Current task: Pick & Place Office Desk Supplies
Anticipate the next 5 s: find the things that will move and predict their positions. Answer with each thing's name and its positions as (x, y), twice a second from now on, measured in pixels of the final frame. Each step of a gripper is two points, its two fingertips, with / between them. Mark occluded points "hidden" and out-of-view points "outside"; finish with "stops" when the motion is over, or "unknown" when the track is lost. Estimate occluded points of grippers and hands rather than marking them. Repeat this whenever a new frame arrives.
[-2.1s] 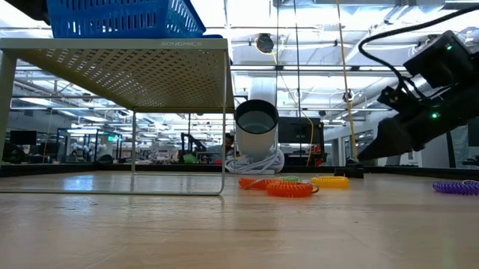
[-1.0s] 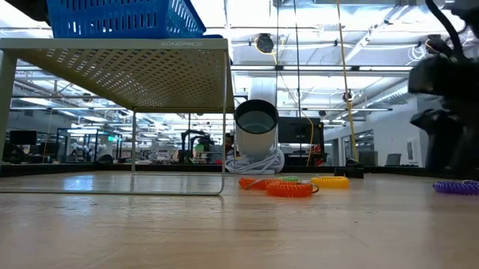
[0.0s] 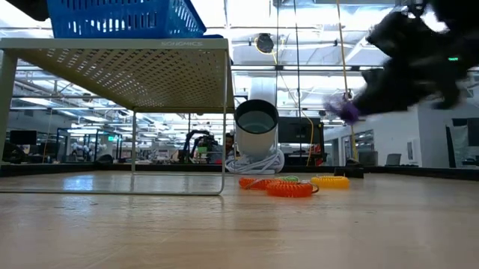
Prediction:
purple coil keychain: (343, 110) (299, 24) (300, 6) (291, 2) (279, 6) hidden hidden hidden hidden hidden hidden
robot's left gripper: (194, 18)/outside outside outside (292, 3)/outside outside outside outside outside outside outside outside
robot's right gripper: (340, 113)/(340, 113) (297, 27)/(297, 27) (298, 5)/(298, 5) outside outside (314, 32)/(315, 38) (322, 35)/(322, 40) (321, 38)/(322, 43) (331, 87)/(338, 87) (356, 146)/(362, 145) (366, 163)/(372, 161)

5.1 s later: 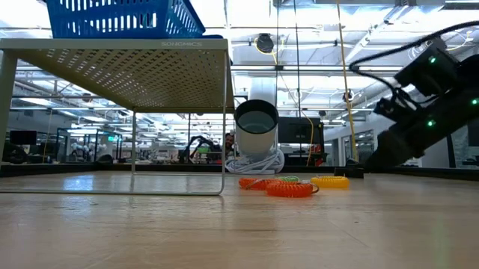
black binder clip: (353, 172) (353, 172) (350, 168) (333, 140) (304, 70) (289, 7) (290, 1) (294, 3) (295, 5) (246, 15) (207, 22)
robot's left gripper: outside outside outside outside outside outside outside outside outside outside (209, 22)/(209, 22)
robot's right gripper: (364, 164)/(371, 162) (358, 172)/(364, 170) (360, 176)/(363, 175) (340, 142)/(340, 142) (306, 76)/(306, 77) (301, 15)/(301, 16) (303, 9)/(303, 9) (303, 11)/(302, 12) (300, 18)/(299, 20) (300, 36)/(297, 45) (300, 37)/(298, 46)

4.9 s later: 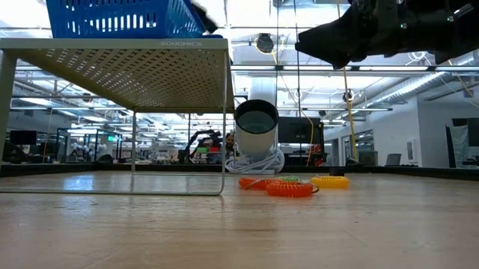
black binder clip: (337, 172) (337, 172) (337, 172) (337, 172) (337, 172) (337, 172) (326, 170) (313, 167) (281, 136) (302, 58) (315, 35)
robot's left gripper: (213, 9)/(213, 8) (209, 26)/(209, 21) (209, 31)/(210, 20) (207, 23)/(208, 1) (201, 21)/(202, 1) (205, 34)/(208, 17) (205, 33)/(208, 16) (205, 34)/(208, 16) (205, 33)/(208, 17) (205, 33)/(208, 16) (225, 18)/outside
robot's right gripper: (300, 37)/(298, 45) (300, 39)/(298, 47) (300, 41)/(298, 49) (300, 46)/(298, 53) (325, 129)/(334, 129) (333, 161)/(343, 161) (331, 173)/(336, 173) (317, 161)/(317, 161) (292, 130)/(292, 130) (310, 59)/(309, 59) (324, 39)/(324, 39)

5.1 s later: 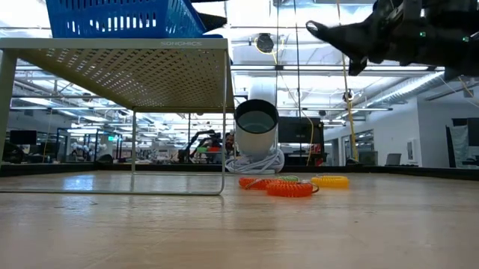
black binder clip: (317, 30) (285, 8) (262, 5) (259, 3) (256, 1) (204, 9) hidden hidden hidden hidden hidden
yellow coil keychain: (329, 182) (329, 182) (329, 182) (329, 182) (329, 182) (329, 182) (329, 182) (329, 182) (330, 182) (330, 181) (322, 150)
robot's left gripper: (233, 15)/outside (264, 7)/outside (266, 5)/outside (265, 1)/outside outside outside (199, 26)/(199, 22) (199, 27)/(198, 8) (198, 22)/outside (197, 23)/(198, 4) (197, 23)/(198, 4)
robot's right gripper: (323, 32)/(323, 33) (293, 8)/(293, 8) (270, 6)/(270, 6) (271, 3)/(271, 3) (275, 12)/(273, 22) (290, 30)/(286, 43) (290, 32)/(287, 44) (296, 55)/(292, 66) (327, 143)/(324, 148) (331, 193)/(330, 190) (323, 176)/(322, 175)

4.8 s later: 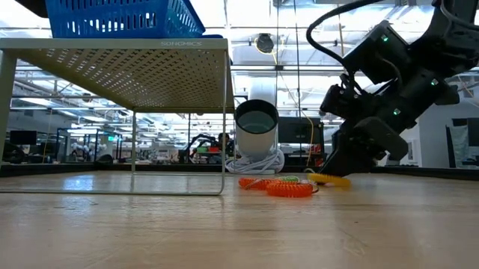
yellow coil keychain: (329, 179) (311, 105) (297, 39) (295, 7) (299, 4) (299, 5) (276, 4) hidden hidden (115, 24) (115, 24)
robot's left gripper: (197, 24)/(198, 5) (198, 19)/outside outside outside outside outside outside outside outside outside outside
robot's right gripper: (329, 190)/(329, 189) (305, 116)/(305, 116) (290, 37)/(290, 37) (292, 5)/(292, 6) outside outside outside/(299, 8) (323, 6)/(320, 15) (322, 10)/(320, 18) (322, 11)/(320, 19) (303, 49)/(301, 56)

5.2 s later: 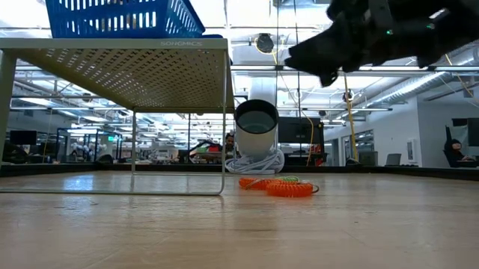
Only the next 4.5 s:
orange coil keychain: (290, 189) (290, 189) (292, 189) (299, 188) (308, 184) (310, 147) (294, 55) (301, 23) (304, 4) hidden
robot's right gripper: (291, 51)/(288, 60) (284, 134)/(276, 139) (283, 162)/(271, 163) (303, 187)/(293, 187) (309, 198)/(308, 197) (298, 133)/(298, 133) (292, 49)/(292, 49) (296, 28)/(296, 28) outside outside

